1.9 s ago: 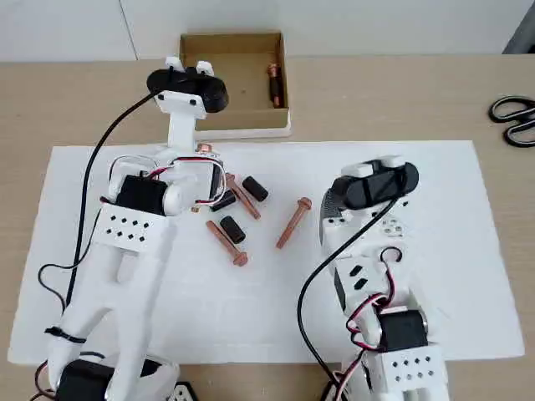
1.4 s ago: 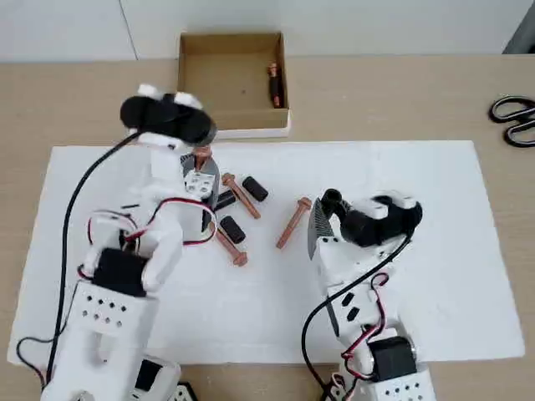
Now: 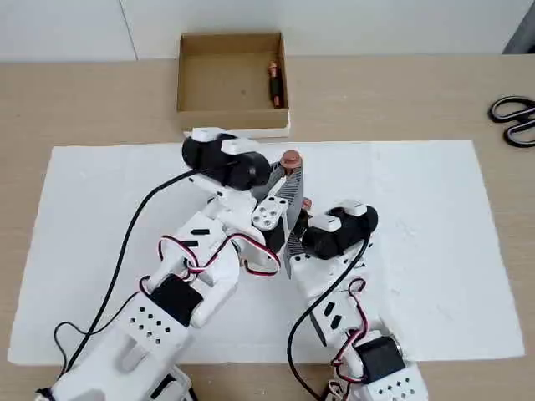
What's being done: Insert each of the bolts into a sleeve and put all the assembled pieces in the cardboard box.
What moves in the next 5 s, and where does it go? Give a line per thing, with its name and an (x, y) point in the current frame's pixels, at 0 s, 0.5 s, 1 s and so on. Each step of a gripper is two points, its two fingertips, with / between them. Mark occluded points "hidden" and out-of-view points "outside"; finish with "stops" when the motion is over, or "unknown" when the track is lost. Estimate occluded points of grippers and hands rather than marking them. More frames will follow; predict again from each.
copper bolt: (289, 171) (295, 178) (300, 179) (301, 183) (302, 194) (302, 207) (300, 215) (301, 218) (326, 215) hidden hidden
black sleeve: (301, 221) hidden hidden hidden hidden (299, 220) (298, 222) (301, 224) (326, 219) (315, 102) (287, 38)
left gripper: (282, 165)/(298, 166) (288, 170)/(305, 172) (293, 171)/(310, 174) (294, 174)/(311, 177) (296, 187)/(311, 190) (294, 199)/(309, 208) (284, 200)/(307, 228) (222, 176)/(265, 198) (135, 175)/(191, 173) (116, 191)/(172, 183) (104, 200)/(160, 190)
right gripper: (293, 222)/(311, 218) (293, 222)/(311, 218) (293, 222)/(311, 218) (293, 222)/(310, 218) (293, 223)/(311, 219) (292, 223)/(310, 218) (291, 224)/(310, 219) (292, 223)/(311, 220) (315, 216)/(335, 215) (303, 101)/(324, 99) (277, 39)/(296, 36)

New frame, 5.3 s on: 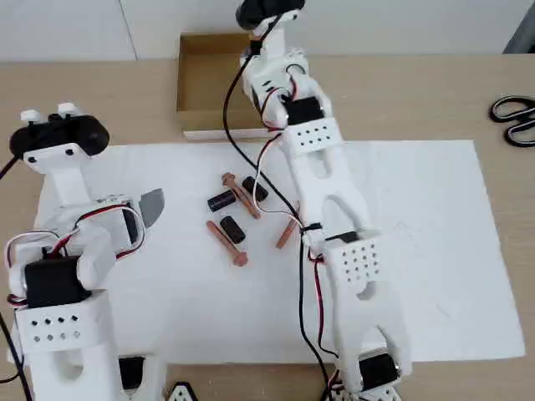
black sleeve: (256, 48) (248, 65) hidden hidden hidden hidden hidden (262, 97) stops
left gripper: (104, 200)/(160, 190) (104, 200)/(161, 190) (104, 204)/(161, 194) (105, 207)/(162, 199) (112, 210)/(169, 205) (130, 219)/(187, 218) (115, 222)/(172, 215) (100, 225)/(156, 213) stops
right gripper: (249, 51)/(264, 47) (240, 68)/(255, 63) (242, 60)/(271, 53) (244, 57)/(284, 48) (252, 78)/(291, 68) (272, 107)/(312, 95) (258, 155)/(294, 140) (244, 203)/(276, 184) (233, 221)/(261, 204) (222, 231)/(246, 219) (219, 225)/(240, 214)

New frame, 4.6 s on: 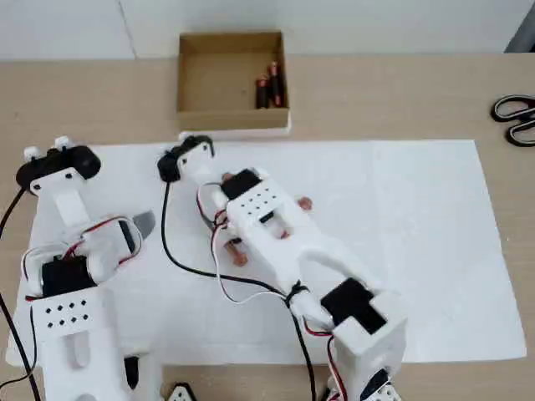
copper bolt: (227, 244) (222, 247) (217, 250) stops
left gripper: (97, 226)/(153, 212) (97, 226)/(153, 212) (97, 226)/(152, 212) (124, 214)/(176, 206) (194, 187)/(238, 194) (247, 192)/(282, 207) (275, 206)/(306, 223) (281, 211)/(312, 230) (286, 212)/(313, 231) (288, 212)/(310, 226) (291, 211)/(308, 222)
right gripper: (220, 233)/(243, 221) (219, 222)/(239, 212) (217, 212)/(234, 202) (251, 184)/(267, 176) (340, 138)/(358, 135) (387, 137)/(406, 138) (395, 141)/(415, 143) stops

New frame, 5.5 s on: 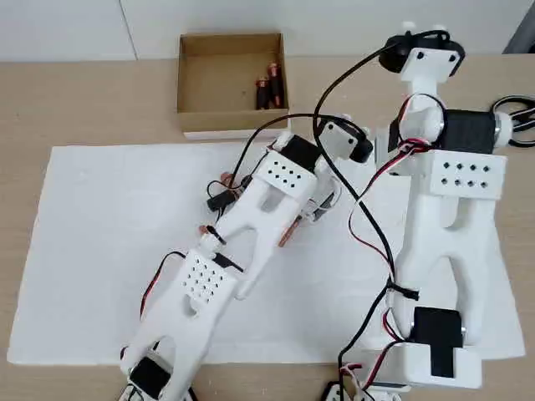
black sleeve: hidden hidden hidden hidden hidden hidden hidden (420, 134) hidden (363, 241) (358, 226)
copper bolt: (297, 221) hidden (290, 216) (289, 217) (289, 219) (290, 218) (261, 185) (212, 162) (168, 178) (156, 200) (138, 206)
left gripper: (295, 210)/(307, 218) (294, 205)/(305, 213) (291, 207)/(302, 216) (290, 208)/(301, 216) (289, 209)/(300, 218) (290, 208)/(301, 217) (261, 170)/(274, 177) (210, 144)/(225, 148) (164, 161)/(179, 164) (153, 182)/(170, 186) (138, 185)/(157, 192)
right gripper: (395, 142)/(414, 144) (395, 142)/(414, 144) (395, 142)/(414, 144) (395, 142)/(414, 144) (395, 142)/(414, 144) (395, 142)/(414, 144) (402, 141)/(423, 141) (404, 173)/(426, 172) (380, 235)/(401, 231) (351, 246)/(373, 241) (346, 229)/(368, 226)

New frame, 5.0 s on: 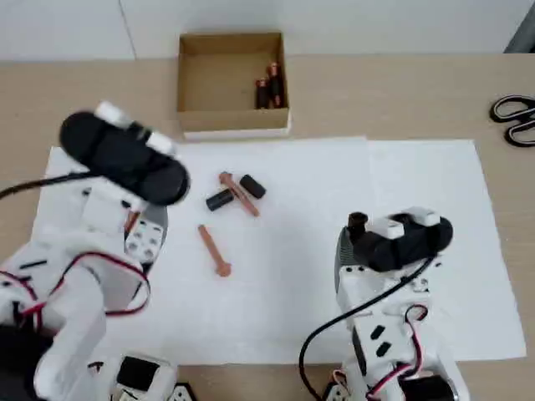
black sleeve: (358, 226) (347, 196) (322, 191) (295, 205) (285, 214) stops
copper bolt: (138, 206) (168, 168) (193, 147) (227, 150) (259, 156) (270, 162) (269, 162) (268, 161) (276, 163) (281, 166) (278, 178)
left gripper: (138, 185)/(157, 192) (161, 159)/(179, 159) (185, 140)/(203, 137) (219, 144)/(237, 143) (251, 151)/(269, 151) (262, 156)/(280, 156) (261, 156)/(279, 155) (260, 155)/(278, 155) (268, 156)/(286, 157) (273, 160)/(291, 161) (270, 172)/(288, 173)
right gripper: (346, 229)/(368, 226) (335, 195)/(357, 193) (311, 191)/(332, 187) (284, 207)/(304, 199) (275, 216)/(294, 208) stops

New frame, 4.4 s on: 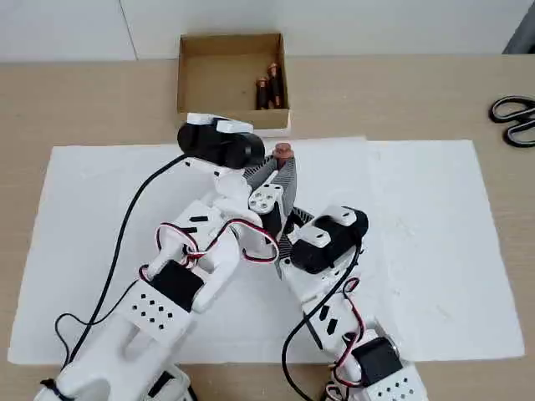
black sleeve: (285, 216) (285, 217) (285, 217) hidden (282, 218) (286, 219) (299, 214) (293, 149) (273, 82) (256, 79) (240, 100)
copper bolt: (282, 164) (279, 176) (279, 188) (282, 200) (281, 213) (285, 214) (298, 209) hidden hidden hidden (242, 99)
left gripper: (274, 157)/(292, 159) (271, 170)/(289, 171) (271, 182)/(289, 183) (273, 193)/(297, 201) (269, 206)/(303, 226) (240, 198)/(264, 214) (157, 171)/(189, 175) (106, 168)/(147, 167) (100, 181)/(140, 179) (102, 189)/(143, 186) (104, 193)/(145, 190)
right gripper: (275, 216)/(294, 209) (275, 217)/(294, 209) (276, 217)/(295, 209) (276, 218)/(295, 210) (273, 221)/(292, 213) (275, 219)/(296, 211) (288, 214)/(309, 208) (283, 151)/(302, 145) (265, 85)/(281, 80) (251, 77)/(271, 71) (242, 81)/(282, 64)

